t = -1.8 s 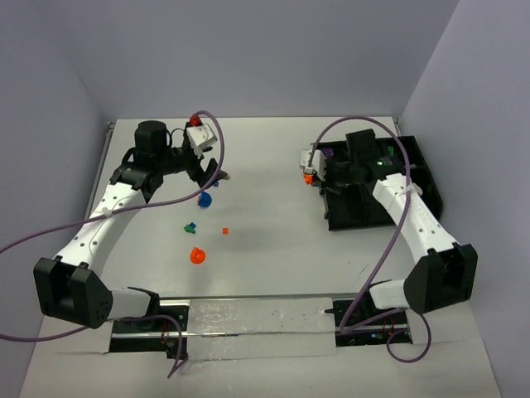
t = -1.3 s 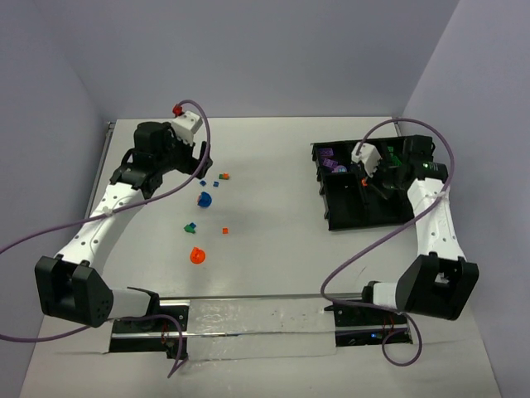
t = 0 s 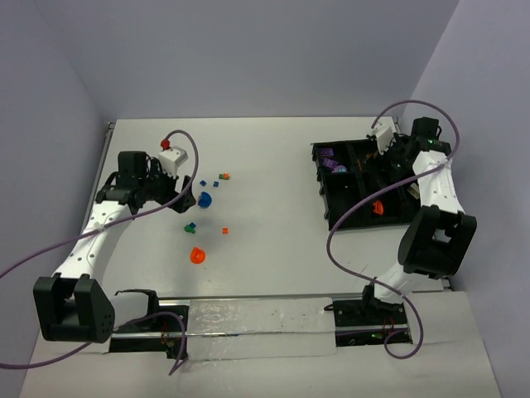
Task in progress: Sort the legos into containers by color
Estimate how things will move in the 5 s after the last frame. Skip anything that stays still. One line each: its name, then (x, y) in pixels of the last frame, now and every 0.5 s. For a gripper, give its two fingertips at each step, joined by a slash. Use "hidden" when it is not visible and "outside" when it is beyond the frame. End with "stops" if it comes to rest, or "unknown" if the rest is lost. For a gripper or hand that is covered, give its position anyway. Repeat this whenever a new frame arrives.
round orange lego piece: (197, 255) (197, 255) (197, 255) (197, 255) (197, 255) (197, 255) (198, 255) (200, 254) (204, 250) (215, 215) (221, 208)
robot's left gripper: (175, 189)/(195, 201) (176, 216)/(187, 235) (190, 247)/(187, 274) (200, 244)/(195, 264) (202, 243)/(197, 261) (200, 244)/(195, 259) (201, 244)/(196, 258) (200, 248)/(196, 259) (202, 245)/(200, 253) (215, 210)/(215, 218) (222, 200)/(223, 209)
robot's right gripper: (371, 182)/(388, 165) (316, 196)/(330, 178) (312, 192)/(329, 177) (311, 194)/(328, 180) (311, 195)/(328, 181) (311, 196)/(328, 182) (311, 196)/(328, 182) (311, 197)/(328, 183) (307, 195)/(323, 184) (276, 201)/(287, 197) (243, 187)/(249, 196)

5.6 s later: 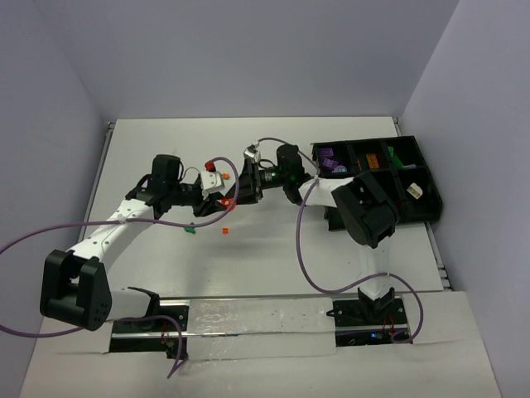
round orange lego piece: (227, 203) (231, 201) (284, 179) hidden (377, 199) (376, 198) stops
robot's left gripper: (225, 199)/(227, 208) (225, 197)/(228, 207) (212, 186)/(222, 210) (202, 191)/(219, 209) (203, 196)/(219, 214) (203, 206)/(219, 221) (186, 190)/(202, 198) (183, 186)/(197, 190) (181, 185)/(196, 189) stops
robot's right gripper: (225, 197)/(228, 203) (225, 204)/(225, 204) (279, 169)/(279, 169) (369, 178)/(370, 178) (373, 194)/(381, 193) (364, 181)/(381, 179) (276, 195)/(284, 184) (229, 230)/(230, 219) (224, 238)/(224, 226) (221, 236)/(221, 230) (221, 232)/(221, 231)

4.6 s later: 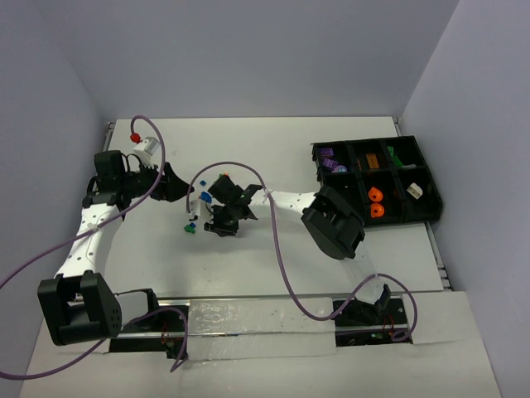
robot's left gripper: (179, 184)/(194, 188) (179, 182)/(194, 186) (172, 170)/(191, 175) (177, 170)/(197, 178) (183, 172)/(202, 182) (182, 172)/(202, 182) (181, 177)/(200, 187) (172, 218)/(185, 237) (180, 223)/(195, 239) (185, 226)/(198, 238) (189, 229)/(195, 235)
robot's right gripper: (221, 236)/(221, 230) (222, 232)/(222, 231) (237, 214)/(237, 213) (314, 165)/(315, 164) (371, 173)/(373, 173) (374, 184)/(385, 182) (375, 183)/(386, 181) (341, 176)/(362, 169) (336, 175)/(357, 168) stops

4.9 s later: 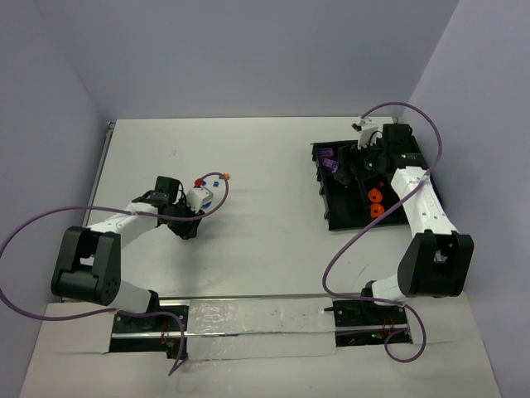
green lego brick: hidden hidden hidden (224, 197) hidden (235, 186) hidden hidden hidden (397, 158) (397, 158)
robot's left gripper: (189, 229)/(196, 235) (198, 206)/(203, 214) (217, 194)/(221, 203) (223, 193)/(227, 202) (224, 194)/(228, 203) (220, 185)/(232, 209) (209, 156)/(230, 175) (211, 162)/(234, 172) (206, 161)/(230, 170) stops
robot's right gripper: (335, 176)/(356, 169) (296, 177)/(314, 169) (240, 184)/(255, 179) (225, 191)/(236, 188) (220, 200)/(227, 197) (224, 200)/(225, 199) (345, 133)/(349, 133) (394, 129)/(398, 130) (398, 132)/(403, 133) (395, 134)/(410, 136) (385, 121)/(410, 124)

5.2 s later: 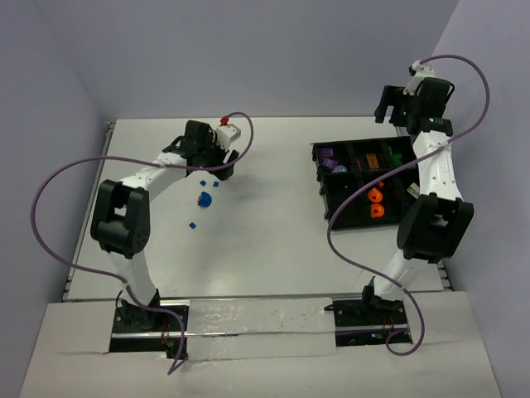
small green lego plate: hidden (224, 177) (224, 177) (224, 177) (225, 177) (225, 178) (230, 180) (249, 187) (253, 182) (255, 176) (256, 176)
small orange lego brick: hidden (226, 176) (226, 176) (227, 176) (227, 176) (228, 177) (232, 179) (249, 184) (253, 180) (253, 174) (254, 174)
robot's left gripper: (217, 160)/(232, 172) (213, 159)/(216, 170) (218, 167)/(219, 173) (222, 172)/(222, 180) (224, 175)/(224, 183) (227, 178)/(227, 181) (233, 177)/(233, 180) (249, 185)/(249, 187) (253, 182)/(253, 184) (254, 176)/(254, 177) (255, 176)/(254, 178)
robot's right gripper: (377, 113)/(403, 115) (365, 127)/(389, 129) (363, 129)/(387, 131) (363, 132)/(386, 134) (362, 132)/(386, 134) (362, 132)/(385, 134) (319, 148)/(337, 147) (277, 170)/(283, 166) (259, 183)/(262, 175) (257, 183)/(259, 177) (256, 179)/(257, 174)

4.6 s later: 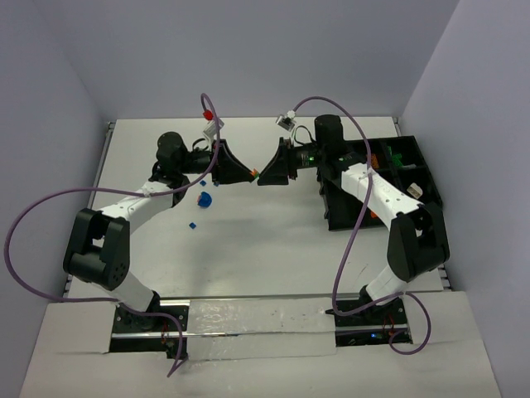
small green lego plate: (255, 175) (256, 176) (256, 178) (259, 185) (261, 188) (259, 190) (258, 192) (258, 192) (258, 193) (258, 193) hidden
small orange lego brick: (253, 172) (254, 174) (254, 176) (259, 181) (261, 184) (259, 187) (258, 188) (258, 190) (257, 190) (249, 187) (239, 181)
robot's left gripper: (254, 175)/(254, 176) (255, 177)/(255, 178) (256, 178)/(256, 180) (248, 177)/(249, 184) (252, 183)/(257, 184) (253, 187)/(258, 185) (255, 189)/(258, 186) (256, 189)/(259, 187) (257, 189)/(259, 187) (254, 189)/(255, 188) (235, 175)/(235, 174)
robot's right gripper: (257, 182)/(258, 176) (256, 179)/(257, 175) (256, 180)/(256, 178) (263, 185)/(264, 184) (262, 189)/(264, 186) (259, 191)/(260, 188) (259, 193)/(260, 190) (259, 193)/(261, 190) (258, 192)/(260, 189) (258, 193)/(260, 190) (278, 174)/(281, 172)

